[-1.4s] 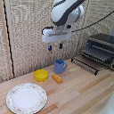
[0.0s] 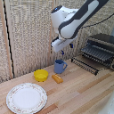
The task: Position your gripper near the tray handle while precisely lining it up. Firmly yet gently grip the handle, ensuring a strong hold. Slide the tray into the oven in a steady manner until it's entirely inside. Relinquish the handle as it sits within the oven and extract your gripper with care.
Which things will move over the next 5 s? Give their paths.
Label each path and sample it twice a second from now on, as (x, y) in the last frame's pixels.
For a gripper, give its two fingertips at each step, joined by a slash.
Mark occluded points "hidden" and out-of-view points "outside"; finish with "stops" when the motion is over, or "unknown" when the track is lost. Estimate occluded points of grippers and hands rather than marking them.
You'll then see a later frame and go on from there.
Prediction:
gripper: (71, 47)/(64, 53) (75, 46)/(69, 53) (80, 46)/(74, 54) (86, 46)/(81, 54) (92, 47)/(87, 54) (95, 48)/(89, 56) (94, 52)/(89, 59) (93, 54)/(88, 61) (95, 54)/(90, 62) (94, 54)/(89, 61) (94, 57)/(92, 61)

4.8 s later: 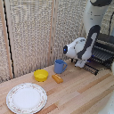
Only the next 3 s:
gray metal oven tray: (99, 52) (99, 52) (100, 51) (101, 51) (104, 50) (106, 50) (108, 49)
gripper: (93, 56)/(91, 61) (93, 57)/(93, 58) (94, 54)/(94, 55) (96, 56)/(96, 56) (98, 54)/(98, 55) (102, 54)/(101, 54) (103, 53)/(103, 54)

